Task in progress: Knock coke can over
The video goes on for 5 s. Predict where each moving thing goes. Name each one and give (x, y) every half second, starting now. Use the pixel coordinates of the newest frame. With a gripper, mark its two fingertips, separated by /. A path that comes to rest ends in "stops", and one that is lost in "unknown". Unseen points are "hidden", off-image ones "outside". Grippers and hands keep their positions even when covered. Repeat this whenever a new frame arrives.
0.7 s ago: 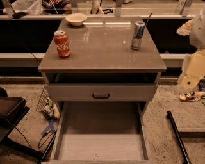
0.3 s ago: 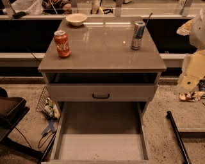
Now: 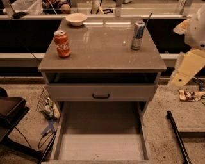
robot gripper: (171, 88)/(174, 30) (141, 80)/(154, 34) (118, 67)/(139, 28) (105, 54)/(132, 17) (104, 51)/(131, 15) (88, 44)/(114, 12) (71, 40)/(95, 12) (60, 45)/(82, 21) (54, 45)/(70, 29) (52, 44)/(63, 33) (52, 43)/(61, 34)

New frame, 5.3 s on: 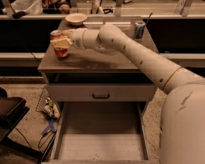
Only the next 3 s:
red Coca-Cola can: (59, 44) (52, 37) (62, 35) (67, 39) (69, 42) (68, 46) (65, 48)
robot gripper: (52, 42)/(60, 33) (43, 37)/(49, 28) (52, 37)/(57, 27) (58, 41)/(61, 32) (60, 44)/(63, 35) (60, 49)/(63, 40) (57, 54)/(60, 44)

